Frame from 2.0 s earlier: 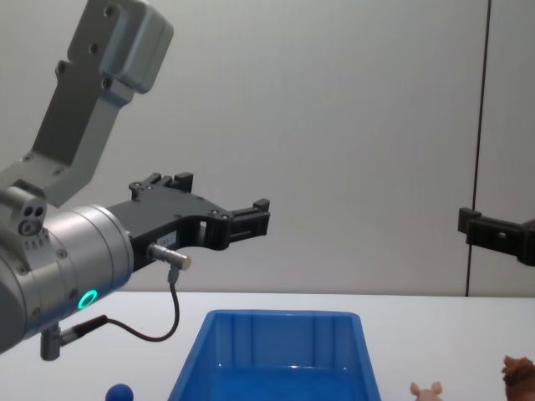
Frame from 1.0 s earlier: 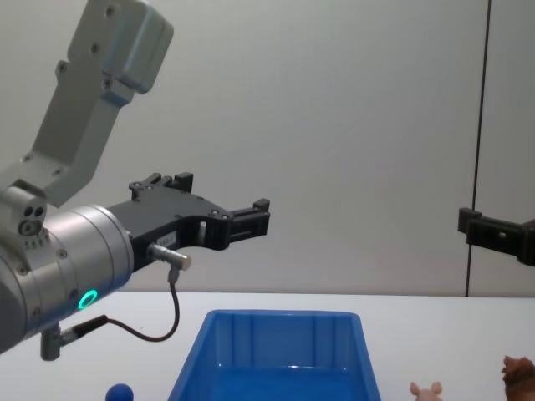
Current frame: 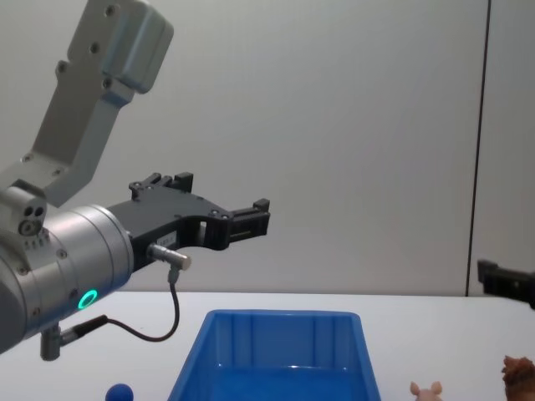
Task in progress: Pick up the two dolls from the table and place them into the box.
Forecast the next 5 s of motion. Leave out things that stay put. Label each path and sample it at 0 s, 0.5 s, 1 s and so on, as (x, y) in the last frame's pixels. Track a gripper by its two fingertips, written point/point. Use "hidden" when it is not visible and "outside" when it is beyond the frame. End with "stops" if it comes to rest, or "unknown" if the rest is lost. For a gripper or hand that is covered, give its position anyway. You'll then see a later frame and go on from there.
brown toy lion: (524, 389) (524, 389) (524, 389) (524, 389) (522, 384) (511, 333) (451, 277) (356, 259) (267, 390) hidden hidden
robot's right gripper: (480, 276)/outside (497, 331)/outside (504, 384)/outside outside outside (510, 372)/(531, 365) (449, 316)/(469, 308) (357, 299)/(375, 289) (276, 305)/(311, 284) (274, 311)/(333, 278) (339, 316)/(403, 288)

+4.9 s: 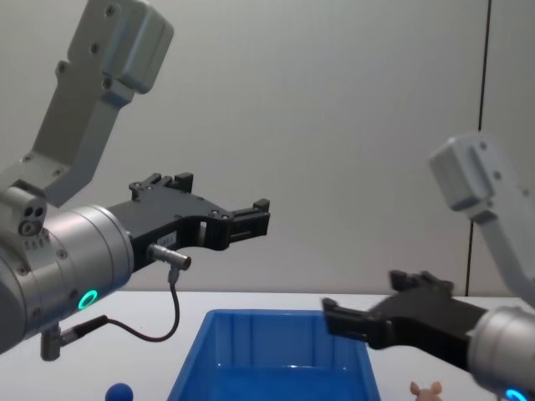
pink toy pig: (428, 399) (428, 399) (428, 399) (428, 399) (428, 376) (428, 353) (428, 331) (365, 280) (254, 393) stops
robot's right gripper: (321, 311)/(384, 282) (385, 344)/(454, 317) (407, 393)/(478, 364) outside outside outside (413, 343)/(440, 335) (349, 292)/(375, 284) (295, 299)/(343, 285) (320, 296)/(387, 279) (395, 289)/(465, 275)

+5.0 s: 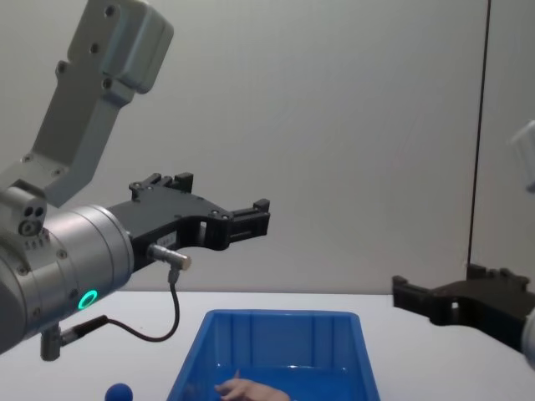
rounded blue toy: (120, 399) (120, 399) (120, 399) (120, 399) (120, 399) (120, 399) (120, 399) (120, 398) (122, 397) (124, 396) (140, 344)
robot's left gripper: (186, 180)/(257, 205) (179, 186)/(250, 210) (143, 224)/(213, 243) (115, 282)/(182, 297) (102, 329)/(168, 341) (95, 351)/(160, 362) (88, 367)/(153, 380) (98, 386)/(147, 399) (111, 395)/outside (117, 387)/(130, 392) (135, 325)/(144, 328)
robot's right gripper: (395, 289)/(465, 275) (426, 287)/(498, 275) (435, 287)/(508, 274) stops

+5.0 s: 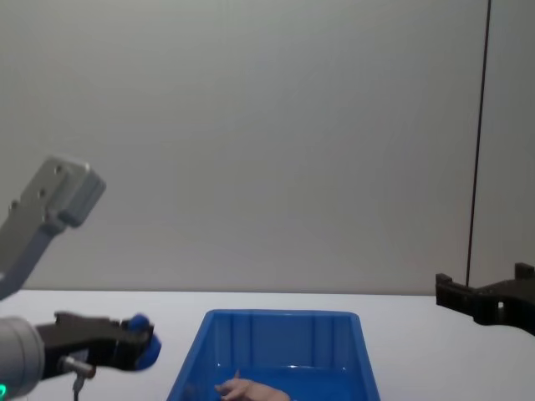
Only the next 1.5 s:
rounded blue toy: (140, 344) (185, 270) (227, 329) (270, 388)
robot's left gripper: (135, 325)/(144, 328) (181, 251)/(186, 253) (236, 212)/(245, 216) (280, 194)/(314, 209)

